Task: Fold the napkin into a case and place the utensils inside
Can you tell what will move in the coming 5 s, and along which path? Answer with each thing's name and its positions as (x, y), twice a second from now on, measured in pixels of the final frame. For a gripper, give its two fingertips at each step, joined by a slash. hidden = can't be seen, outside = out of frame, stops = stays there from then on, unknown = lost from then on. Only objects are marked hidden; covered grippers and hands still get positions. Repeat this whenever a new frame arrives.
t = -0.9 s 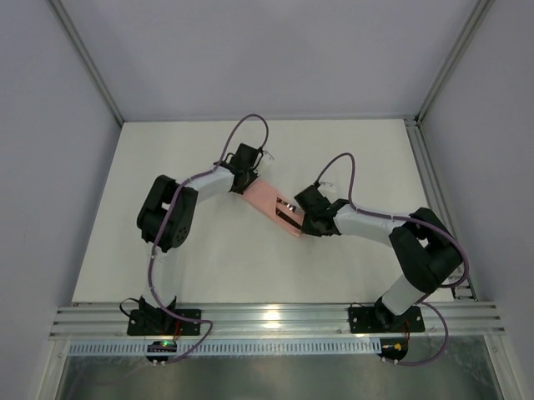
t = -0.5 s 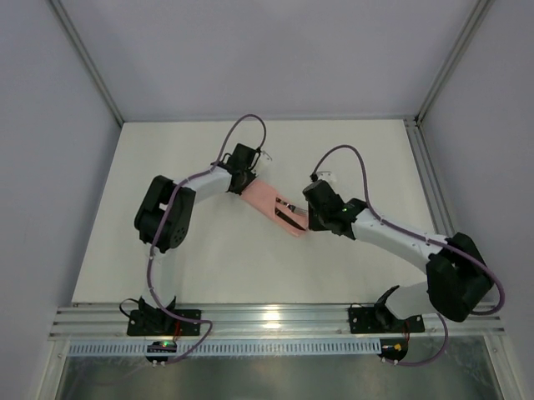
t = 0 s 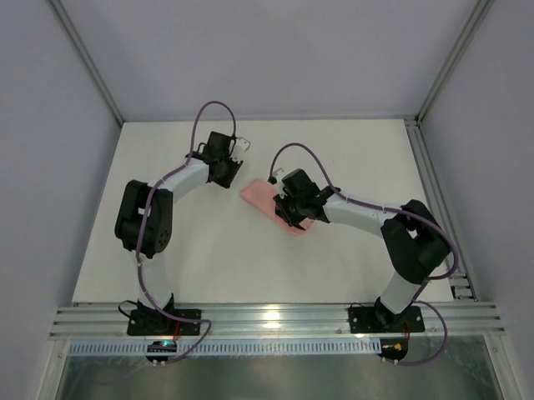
table knife: (279, 211) (279, 211) (279, 211) (279, 211) (277, 212) (277, 212) (275, 210) (270, 207) stops
robot's left gripper: (225, 181)/(231, 184) (231, 188)/(235, 190) (233, 190)/(236, 192) (233, 188)/(236, 190) (236, 190)/(239, 192) (236, 190)/(239, 192) (237, 190)/(239, 192) (236, 190)/(238, 192) (236, 190)/(238, 191) (230, 188)/(233, 190) (181, 167)/(192, 172)
robot's right gripper: (285, 220)/(290, 216) (284, 222)/(289, 218) (285, 218)/(289, 214) (282, 220)/(287, 216) (279, 221)/(284, 215) (279, 220)/(283, 216) (277, 218)/(280, 216) (271, 212)/(273, 210) (267, 213)/(272, 209) (278, 199)/(288, 193) (368, 193)/(395, 201)

